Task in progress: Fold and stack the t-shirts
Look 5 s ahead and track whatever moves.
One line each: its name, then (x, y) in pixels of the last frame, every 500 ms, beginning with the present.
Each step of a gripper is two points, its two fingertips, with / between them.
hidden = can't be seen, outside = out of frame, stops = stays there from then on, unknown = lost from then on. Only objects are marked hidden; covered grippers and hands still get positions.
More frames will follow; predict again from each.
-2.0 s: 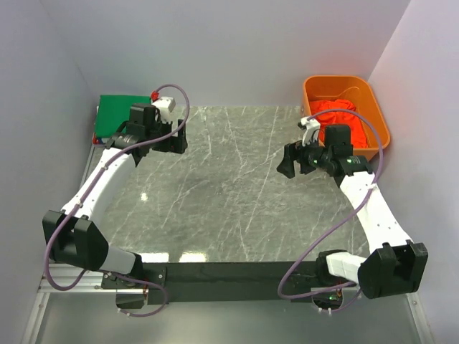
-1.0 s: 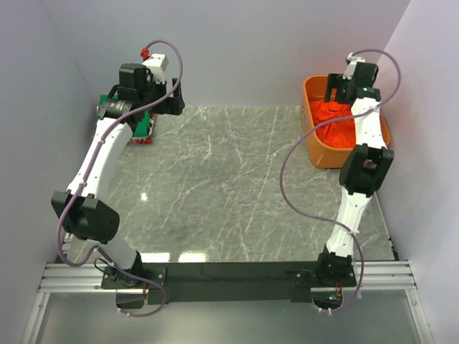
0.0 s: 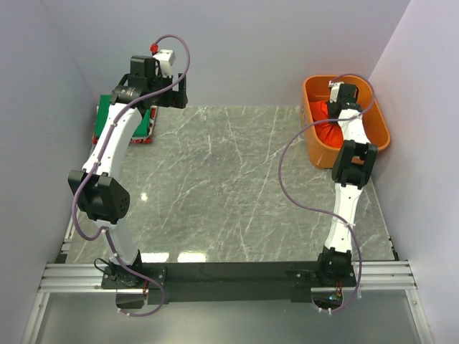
orange t-shirt: (337, 128) (334, 105) (319, 75) (244, 128) (242, 174) (242, 174) (242, 174) (242, 174) (242, 176) (246, 172) (233, 178)
robot's left gripper: (164, 97)/(187, 101) (165, 97)/(189, 100) (153, 85)/(179, 86) (132, 99)/(157, 99) (161, 148)/(179, 154) (195, 173)/(203, 174) (168, 171)/(178, 165) (159, 173)/(169, 166) (164, 174)/(173, 168) (205, 192)/(213, 188) (171, 185)/(171, 185)
robot's right gripper: (334, 121)/(334, 121) (350, 80)/(350, 80) (339, 14)/(339, 14) (266, 57)/(266, 57) (271, 152)/(286, 150) (261, 182)/(272, 177) (213, 158)/(221, 146) (205, 175)/(209, 166) (212, 166)/(212, 166) (261, 108)/(261, 108) (287, 140)/(287, 140)

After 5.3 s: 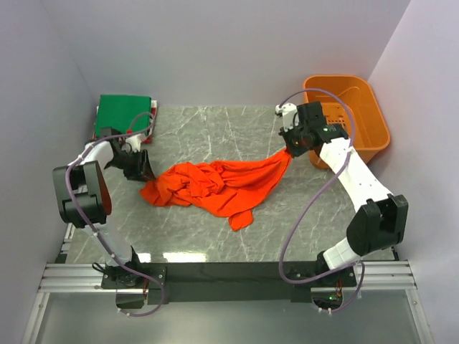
orange t-shirt: (219, 186) (218, 187) (218, 188) (217, 188) (217, 188) (217, 188) (218, 188) (220, 167) (220, 116) (218, 80) (230, 132)
robot's left gripper: (149, 180)/(156, 179) (186, 171)/(192, 174) (191, 192)/(197, 193) (191, 198)/(197, 197) (188, 196)/(193, 195) (188, 199)/(193, 197) (194, 195)/(194, 195) (170, 115)/(170, 115) (110, 53)/(110, 53) (70, 31)/(70, 31) (50, 64)/(50, 64)
robot's right gripper: (288, 151)/(288, 151) (283, 161)/(283, 161) (284, 160)/(284, 160) (284, 160)/(284, 160) (284, 161)/(284, 161) (283, 161)/(283, 161) (283, 161)/(283, 161) (296, 140)/(296, 140) (318, 71)/(318, 71) (346, 40)/(346, 40) (415, 75)/(415, 75)

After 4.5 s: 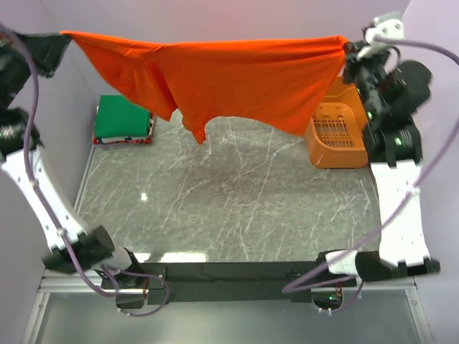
orange t-shirt: (219, 80) (231, 135) (223, 188) (212, 185) (211, 178) (214, 181) (218, 187) (223, 192) (223, 191) (219, 184) (218, 170)
robot's left gripper: (66, 34)/(66, 34) (51, 66)/(51, 66) (108, 140)/(108, 140) (122, 139)/(122, 139) (131, 129)/(131, 129) (136, 131)/(136, 131) (159, 166)/(159, 166) (171, 194)/(171, 194) (170, 195)/(170, 195) (147, 151)/(147, 151) (143, 108)/(143, 108)
robot's right gripper: (349, 42)/(349, 42) (416, 76)/(416, 76) (304, 116)/(304, 116) (287, 119)/(287, 119) (279, 108)/(279, 108) (273, 103)/(273, 103) (279, 119)/(279, 119) (284, 124)/(284, 124) (286, 122)/(286, 122) (283, 110)/(283, 110) (287, 98)/(287, 98)

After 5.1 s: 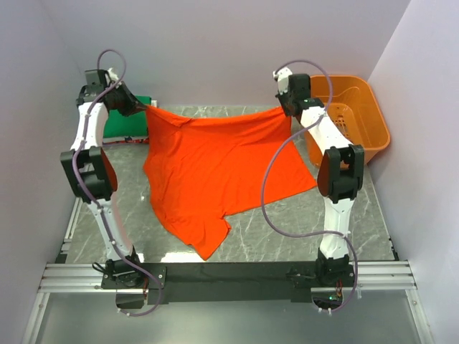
orange t-shirt: (219, 168) (220, 172) (220, 172) (218, 172) (215, 173) (214, 173) (216, 175) (221, 180) (219, 181) (219, 193) (219, 196)
robot's left gripper: (147, 107)/(147, 107) (162, 97)/(177, 92) (162, 141)/(168, 142) (164, 172)/(168, 173) (149, 163)/(154, 163) (159, 175)/(163, 179) (161, 219)/(164, 223) (153, 204)/(155, 210) (156, 190)/(160, 194) (154, 196)/(159, 201) (184, 138)/(187, 139)
robot's right gripper: (289, 107)/(289, 107) (285, 111)/(297, 105) (287, 153)/(290, 151) (293, 186)/(294, 185) (289, 212)/(291, 211) (280, 198)/(282, 196) (285, 206)/(286, 205) (290, 205)/(292, 203) (284, 196)/(286, 195) (284, 209)/(286, 208) (284, 173)/(286, 172)

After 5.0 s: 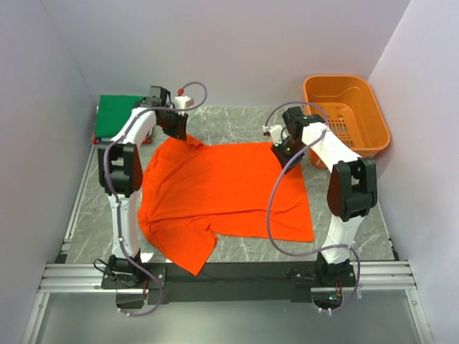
robot's left gripper: (184, 138)/(187, 139) (194, 145)/(196, 146) (200, 120)/(208, 124) (174, 111)/(187, 116) (175, 113)/(188, 118) (173, 118)/(187, 122) (169, 124)/(178, 125) (178, 129)/(181, 129) (178, 124)/(178, 124) (166, 123)/(166, 123) (158, 163)/(158, 163)
robot's right gripper: (284, 173)/(286, 172) (284, 177)/(285, 176) (284, 181)/(286, 180) (282, 136)/(287, 134) (292, 141)/(299, 138) (291, 143)/(292, 143) (291, 143)/(291, 143) (290, 143)/(290, 143) (290, 142)/(290, 142) (293, 133)/(293, 133) (300, 147)/(300, 147)

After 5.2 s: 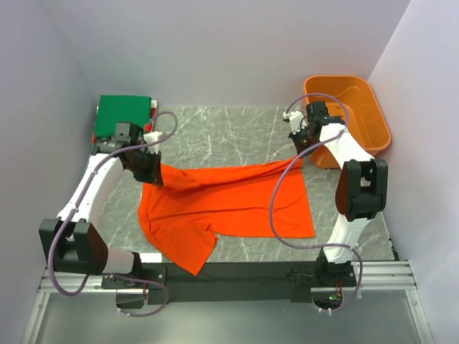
orange t-shirt: (219, 208) (219, 208) (219, 209) (219, 209) (219, 209) (219, 206) (214, 194) (213, 183) stops
robot's left gripper: (162, 183)/(163, 183) (149, 170)/(156, 171) (148, 169)/(155, 168) (152, 169)/(159, 167) (155, 171)/(160, 169) (156, 169)/(156, 169) (144, 154)/(144, 154) (144, 141)/(152, 139) (175, 145)/(187, 148) (183, 161)/(192, 164) (195, 176)/(198, 177)
robot's right gripper: (299, 156)/(299, 156) (296, 162)/(300, 158) (294, 155)/(300, 152) (292, 167)/(297, 162) (294, 164)/(296, 162) (295, 164)/(295, 164) (296, 152)/(296, 152) (283, 145)/(293, 135) (279, 147)/(286, 142) (281, 165)/(287, 161) (283, 165)/(287, 162)

